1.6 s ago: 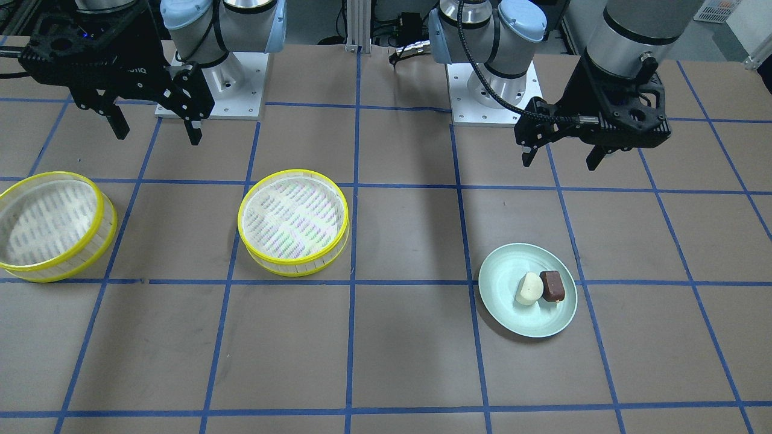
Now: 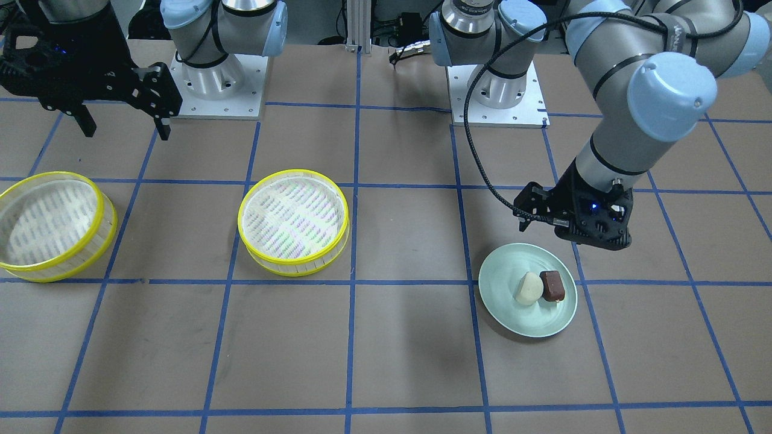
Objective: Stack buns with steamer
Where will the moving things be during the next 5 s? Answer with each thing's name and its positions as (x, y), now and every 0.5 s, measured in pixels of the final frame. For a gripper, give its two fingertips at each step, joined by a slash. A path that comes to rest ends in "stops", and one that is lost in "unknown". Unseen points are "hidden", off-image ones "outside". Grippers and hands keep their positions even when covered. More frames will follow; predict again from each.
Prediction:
yellow-rimmed steamer tray: (53, 227) (53, 227) (53, 227) (53, 227) (53, 226) (51, 219) (48, 212) (58, 201) (83, 190) (116, 184) (149, 180)
robot's left gripper: (574, 239)/(522, 227) (562, 280)/(515, 262) (550, 298)/(507, 278) (539, 301)/(504, 282) (530, 295)/(518, 289) (517, 298)/(514, 297) (447, 278)/(444, 277) (345, 241)/(342, 241) (307, 219)/(304, 219) (331, 222)/(328, 222) (341, 221)/(310, 219)
robot's right gripper: (163, 137)/(95, 134) (58, 130)/outside outside outside outside (1, 224)/outside outside outside (29, 181)/(24, 180) (64, 169)/(59, 169) (87, 168)/(82, 167)

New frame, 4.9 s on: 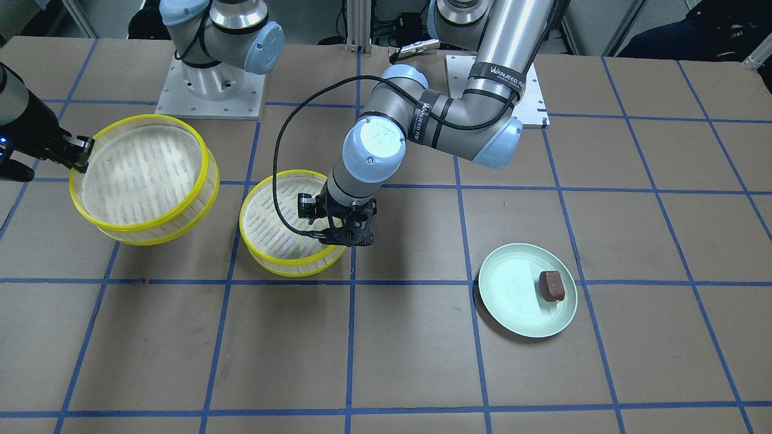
yellow-rimmed steamer tray: (145, 180) (191, 187) (236, 195) (263, 200) (282, 205) (292, 207) stops
robot's left gripper: (340, 222)/(312, 220) (346, 219)/(302, 217) (437, 248)/(390, 248) (563, 267)/(514, 265) (584, 275)/(538, 270) (573, 284)/(531, 279) (564, 287)/(528, 283) (548, 287)/(539, 286) (548, 285)/(543, 285) (469, 261)/(464, 261) (352, 212)/(347, 212)
robot's right gripper: (85, 168)/(80, 167) (120, 171)/(115, 170) (181, 179)/(176, 178) (220, 190)/(216, 190) (235, 196)/(231, 196) (238, 196)/(234, 196) (238, 196)/(234, 195) (240, 197)/(233, 196) (247, 199)/(201, 193) (228, 167)/(164, 160) (226, 149)/(161, 142)

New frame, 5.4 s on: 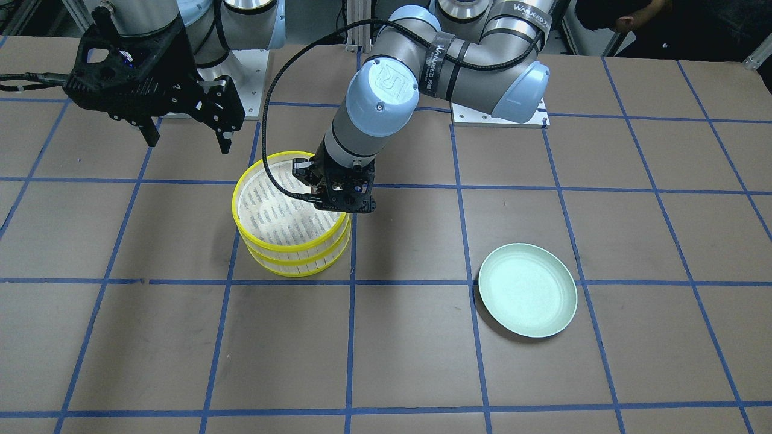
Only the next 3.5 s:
robot's left gripper: (322, 190)/(317, 190) (334, 187)/(308, 185) (361, 195)/(315, 193) (438, 217)/(386, 218) (546, 198)/(488, 201) (589, 175)/(530, 180) (588, 169)/(529, 174) (585, 169)/(527, 173)

